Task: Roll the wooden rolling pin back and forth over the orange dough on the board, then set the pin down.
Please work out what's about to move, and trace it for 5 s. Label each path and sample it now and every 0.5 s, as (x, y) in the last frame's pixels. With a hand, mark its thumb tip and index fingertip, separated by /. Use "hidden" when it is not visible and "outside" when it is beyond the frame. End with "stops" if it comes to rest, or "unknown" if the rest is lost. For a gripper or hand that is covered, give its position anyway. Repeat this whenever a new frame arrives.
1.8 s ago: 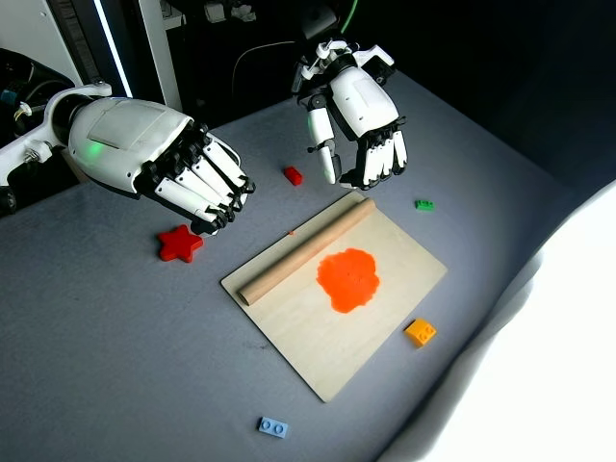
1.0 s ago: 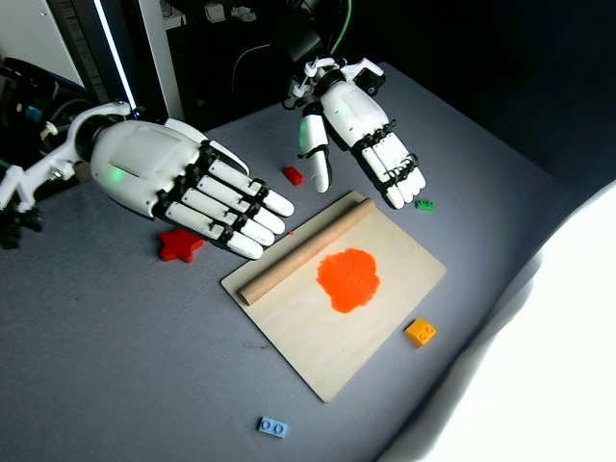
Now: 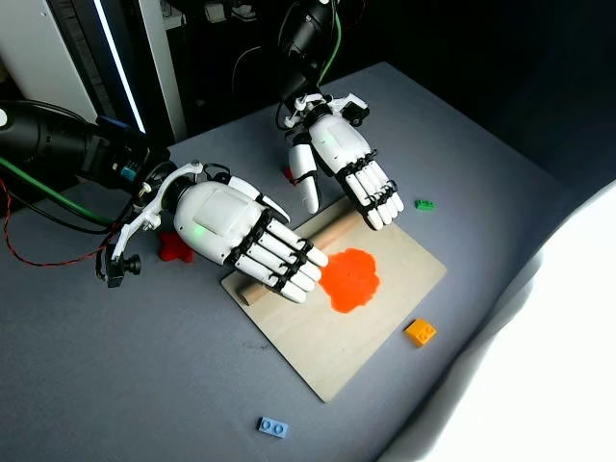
wooden rolling pin: (308, 251) (308, 251) (308, 251) (308, 251) (309, 252) (311, 254) (314, 256) (317, 259) (322, 263) (327, 267) (331, 271)
left robot hand: (289, 221)/(326, 263) (292, 228)/(330, 269) (295, 232)/(333, 272) (299, 234)/(336, 272) (305, 241)/(342, 281) (306, 244)/(342, 285) (306, 247)/(343, 290) (309, 252)/(344, 295) (313, 257)/(348, 301) (315, 262)/(351, 307) (318, 267)/(354, 314)
right robot hand: (313, 212)/(378, 228) (310, 217)/(373, 234) (313, 221)/(372, 239) (313, 224)/(372, 241) (314, 228)/(372, 244) (316, 233)/(375, 249) (319, 239)/(378, 254) (321, 243)/(381, 258) (324, 247)/(385, 263) (327, 252)/(388, 270) (330, 257)/(393, 275)

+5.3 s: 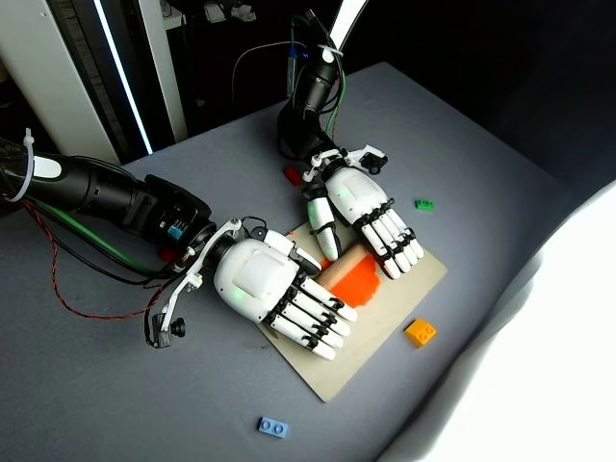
wooden rolling pin: (334, 274) (340, 281) (345, 288) (352, 297) (358, 305) (360, 308) (362, 312) stops
left robot hand: (321, 269)/(356, 318) (324, 274)/(360, 323) (325, 284)/(360, 336) (330, 292)/(366, 346) (336, 295)/(372, 350) (338, 296)/(375, 351) stops
right robot hand: (333, 260)/(397, 277) (340, 267)/(403, 285) (347, 270)/(412, 290) (358, 276)/(423, 294) (363, 282)/(428, 299) (366, 286)/(431, 305) (370, 291)/(434, 310) (370, 292)/(433, 312) stops

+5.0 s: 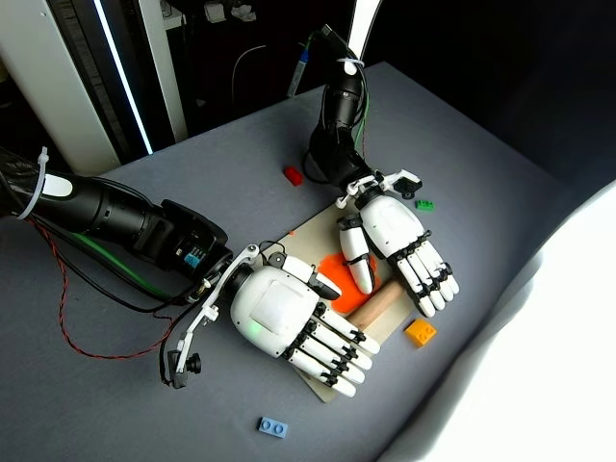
wooden rolling pin: (365, 314) (364, 314) (361, 314) (359, 314) (355, 312) (350, 309) (346, 305) (343, 301) (340, 298) (337, 294) (333, 289)
left robot hand: (341, 295)/(379, 350) (339, 295)/(377, 349) (338, 293)/(374, 347) (337, 291)/(371, 344) (335, 289)/(368, 341) (333, 286)/(364, 338) (330, 282)/(361, 333) (327, 280)/(358, 331) (324, 278)/(355, 329) (321, 277)/(352, 326) (318, 275)/(349, 323)
right robot hand: (368, 293)/(430, 316) (366, 292)/(428, 316) (368, 290)/(428, 315) (371, 289)/(428, 314) (371, 288)/(427, 313) (369, 285)/(426, 311) (367, 280)/(423, 306) (364, 273)/(419, 300) (359, 265)/(414, 292) (353, 257)/(408, 283) (346, 248)/(402, 273)

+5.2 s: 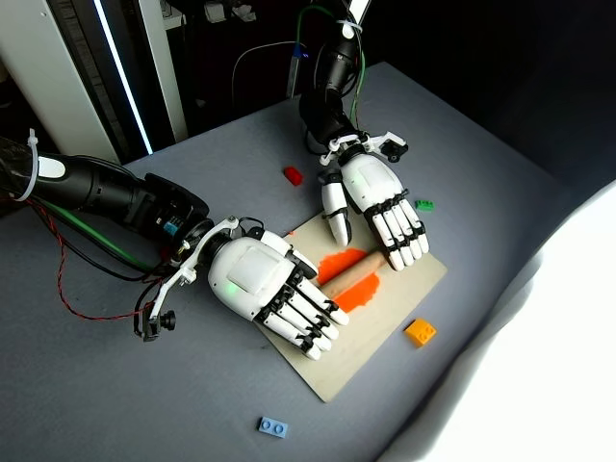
wooden rolling pin: (332, 288) (327, 283) (324, 279) (319, 273) (315, 268) (311, 264) (308, 260) (305, 256) stops
left robot hand: (317, 274)/(347, 322) (313, 269)/(343, 317) (308, 266)/(337, 313) (302, 264)/(332, 310) (299, 262)/(328, 308) (295, 261)/(323, 307) (292, 259)/(319, 305) (288, 256)/(315, 301) (288, 256)/(315, 301) (291, 253)/(320, 298) (301, 251)/(330, 295)
right robot hand: (344, 244)/(399, 269) (342, 239)/(395, 264) (336, 235)/(389, 260) (331, 230)/(384, 255) (326, 224)/(378, 249) (322, 219)/(372, 244) (319, 215)/(367, 241) (317, 211)/(364, 238) (316, 211)/(362, 238) (317, 212)/(365, 240) (325, 210)/(371, 239)

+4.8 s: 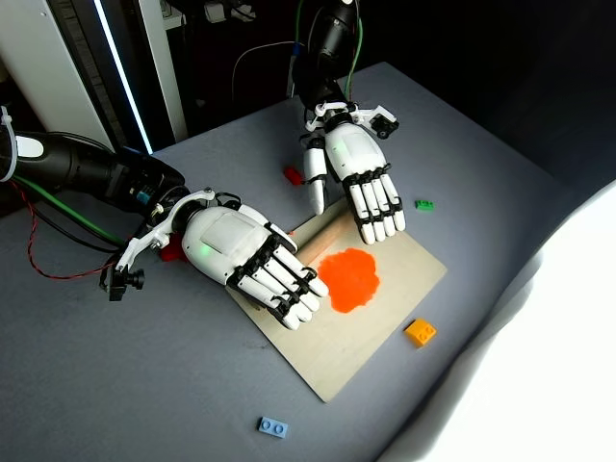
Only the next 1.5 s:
left robot hand: (296, 249)/(327, 294) (307, 253)/(335, 298) (317, 256)/(343, 303) (327, 260)/(350, 307)
right robot hand: (320, 214)/(370, 244) (332, 205)/(373, 231) (345, 196)/(376, 219) (358, 188)/(379, 207)

